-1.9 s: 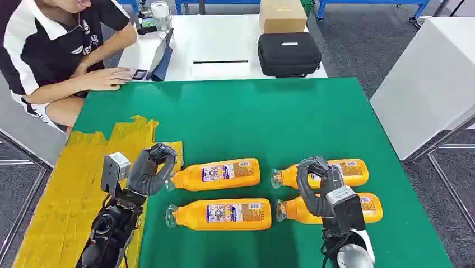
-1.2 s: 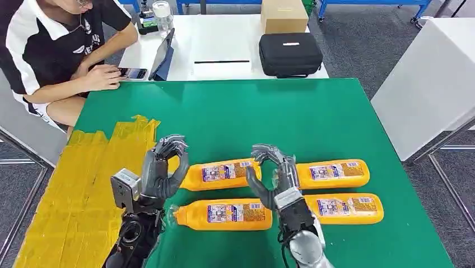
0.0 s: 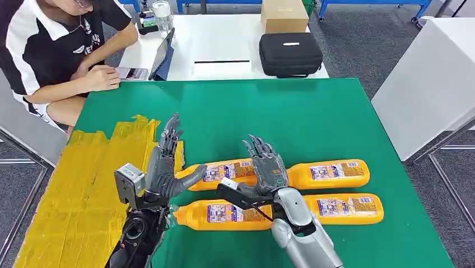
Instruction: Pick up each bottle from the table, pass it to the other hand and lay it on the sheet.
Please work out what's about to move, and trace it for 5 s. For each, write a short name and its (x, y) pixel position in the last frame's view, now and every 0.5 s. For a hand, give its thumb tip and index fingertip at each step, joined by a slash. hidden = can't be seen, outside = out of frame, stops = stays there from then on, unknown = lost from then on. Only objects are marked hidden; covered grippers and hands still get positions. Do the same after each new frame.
orange juice bottle: (216, 175) (216, 174) (216, 172) (215, 171) (217, 169) (221, 158) (235, 143) (254, 129) (272, 115) (256, 121) (232, 131)
left robot hand: (205, 167)/(177, 114) (203, 165)/(177, 114) (205, 163)/(179, 113) (205, 159)/(178, 111) (203, 158)/(177, 110) (202, 158)/(175, 111) (205, 157)/(180, 108) (212, 155)/(190, 103) (219, 153)/(199, 97) (221, 153)/(202, 93) (223, 154)/(204, 89)
right robot hand: (237, 186)/(243, 141) (237, 185)/(244, 143) (235, 183)/(239, 145) (232, 182)/(226, 152) (232, 180)/(222, 154) (238, 174)/(231, 144) (243, 165)/(247, 135) (248, 155)/(264, 132) (253, 146)/(282, 128) (243, 152)/(268, 128) (229, 162)/(245, 130)

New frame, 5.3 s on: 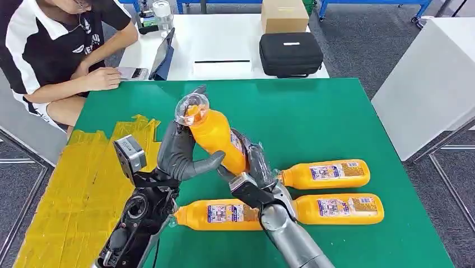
orange juice bottle: (217, 138) (206, 141) (204, 142) (202, 144) (201, 144) (188, 137) (174, 125) (174, 127) (165, 135) (154, 142) (143, 147)
left robot hand: (223, 154)/(205, 87) (224, 155)/(212, 90) (222, 156)/(214, 103) (220, 157)/(216, 116) (218, 156)/(209, 122) (209, 146)/(197, 118) (195, 135)/(189, 111) (191, 144)/(200, 115) (183, 150)/(191, 125) (173, 156)/(179, 131) (161, 159)/(165, 132)
right robot hand: (220, 169)/(232, 130) (215, 171)/(222, 128) (213, 173)/(220, 130) (210, 175)/(217, 132) (208, 175)/(215, 133) (210, 177)/(225, 130) (221, 177)/(250, 123) (232, 174)/(266, 117) (231, 173)/(266, 115) (230, 174)/(264, 117) (229, 175)/(263, 118)

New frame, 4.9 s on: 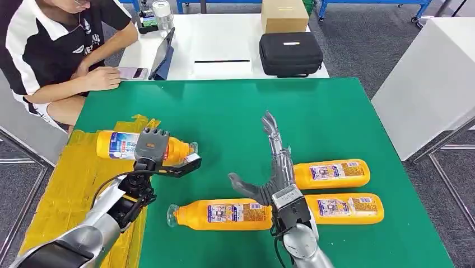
orange juice bottle: (145, 147) (140, 145) (141, 145) (143, 149) (147, 153) (147, 156) (147, 155) (147, 156) (146, 157) (147, 136) (149, 83)
orange juice bottle: (222, 215) (222, 215) (222, 215) (222, 215) (222, 215) (222, 215) (224, 212) (230, 202) (230, 196) (233, 184) (240, 164)
left robot hand: (163, 159)/(168, 133) (159, 157)/(159, 128) (161, 156)/(160, 128) (163, 141)/(149, 110) (158, 109)/(116, 70) (144, 113)/(92, 74) (146, 120)/(99, 82) (150, 125)/(105, 87) (154, 127)/(110, 88) (163, 131)/(122, 88) (182, 137)/(144, 86)
right robot hand: (230, 175)/(263, 118) (228, 175)/(261, 118) (227, 175)/(258, 119) (229, 177)/(259, 122) (232, 187)/(258, 135) (228, 222)/(228, 170) (240, 247)/(226, 202) (249, 231)/(242, 189) (248, 221)/(242, 184) (248, 208)/(247, 175) (251, 192)/(259, 160)
human hand on the left: (113, 69)/(121, 73) (113, 69)/(121, 73) (114, 69)/(122, 74) (114, 69)/(123, 74) (114, 69)/(122, 73) (114, 69)/(122, 74) (114, 69)/(122, 74) (112, 80)/(119, 87) (106, 122)/(104, 140) (113, 133)/(113, 154) (141, 94)/(155, 109)
human hand on the right: (84, 74)/(74, 83) (84, 74)/(75, 83) (85, 74)/(75, 83) (85, 75)/(75, 83) (85, 74)/(75, 83) (85, 75)/(76, 84) (85, 74)/(75, 83) (86, 77)/(77, 86) (89, 84)/(82, 92) stops

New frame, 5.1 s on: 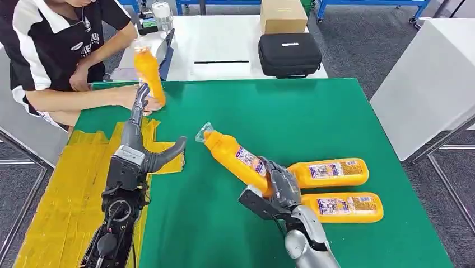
orange juice bottle: (241, 161) (250, 141) (244, 135) (234, 134) (226, 135) (225, 135) (228, 134) (228, 131) (222, 131) (192, 119) (159, 110)
left robot hand: (185, 138)/(147, 86) (201, 145)/(175, 88) (211, 149)/(190, 95) (217, 153)/(200, 102) (216, 150)/(208, 98) (215, 138)/(213, 86) (227, 131)/(226, 87) (242, 134)/(238, 100) (241, 137)/(233, 109) (212, 123)/(199, 99) (182, 109)/(161, 87)
right robot hand: (251, 190)/(260, 158) (255, 174)/(270, 142) (250, 169)/(267, 135) (242, 167)/(258, 133) (236, 168)/(251, 132) (234, 167)/(250, 131) (237, 166)/(253, 131) (236, 164)/(253, 129) (233, 166)/(247, 128) (234, 170)/(256, 127) (241, 173)/(271, 123)
human hand on the left: (145, 89)/(161, 103) (123, 76)/(133, 83) (114, 70)/(122, 75) stops
human hand on the right: (89, 87)/(81, 93) (85, 79)/(77, 87) (83, 77)/(75, 85) stops

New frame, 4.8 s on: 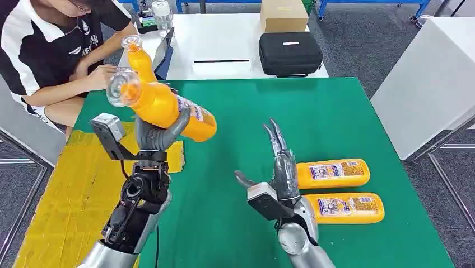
orange juice bottle: (166, 109) (144, 111) (171, 123) (162, 137) (149, 137) (150, 129) (158, 121) (160, 120) (157, 121) (96, 98) (114, 83)
left robot hand: (188, 110)/(171, 89) (171, 109)/(141, 83) (186, 138)/(196, 115) (178, 151)/(186, 130) (167, 152)/(171, 127) (172, 150)/(168, 123) (191, 141)/(203, 111) (183, 118)/(149, 76) (179, 116)/(140, 73) (186, 133)/(152, 89) (190, 132)/(158, 90)
right robot hand: (236, 172)/(265, 125) (252, 175)/(282, 120) (260, 159)/(299, 105) (258, 156)/(299, 103) (256, 154)/(297, 102) (255, 154)/(294, 102) (264, 149)/(304, 101) (282, 147)/(323, 104) (299, 145)/(342, 105) (312, 181)/(318, 135) (324, 189)/(327, 147)
human hand on the left: (112, 67)/(120, 73) (114, 67)/(122, 73) (111, 67)/(120, 73) (113, 67)/(121, 73) (113, 67)/(121, 73) (114, 67)/(122, 73) (108, 67)/(115, 70) (134, 94)/(131, 119) (131, 100)/(125, 125) (111, 87)/(125, 110) (113, 93)/(128, 116)
human hand on the right: (82, 76)/(73, 84) (83, 76)/(74, 84) (82, 76)/(73, 84) (82, 76)/(73, 84) (82, 76)/(73, 84) (82, 76)/(73, 84) (83, 75)/(74, 83) (89, 86)/(81, 93) stops

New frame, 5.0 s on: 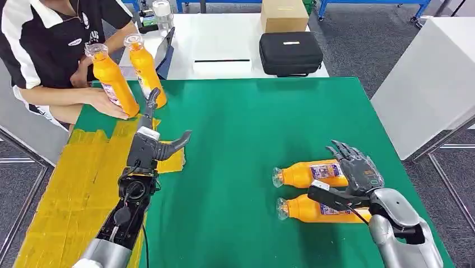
orange juice bottle: (324, 174) (324, 174) (325, 173) (328, 170) (327, 165) (322, 147) (318, 130) (320, 127) (279, 135) (245, 142) (216, 150)
orange juice bottle: (333, 208) (334, 211) (338, 221) stops
left robot hand: (190, 132)/(158, 90) (191, 134)/(162, 94) (194, 137)/(164, 98) (195, 140)/(165, 102) (197, 142)/(168, 103) (202, 143)/(172, 97) (207, 144)/(177, 90) (220, 167)/(201, 97) (226, 171)/(214, 100) (230, 173)/(218, 101) (233, 175)/(216, 100)
right robot hand: (324, 189)/(327, 147) (327, 189)/(329, 149) (331, 190)/(331, 155) (337, 187)/(337, 155) (339, 180)/(341, 151) (327, 165)/(339, 135) (315, 151)/(336, 118) (304, 147)/(341, 120) (255, 153)/(291, 125) (232, 162)/(252, 127) (226, 172)/(220, 125)
human hand on the left: (113, 93)/(128, 116) (105, 67)/(121, 74) (108, 68)/(123, 74) stops

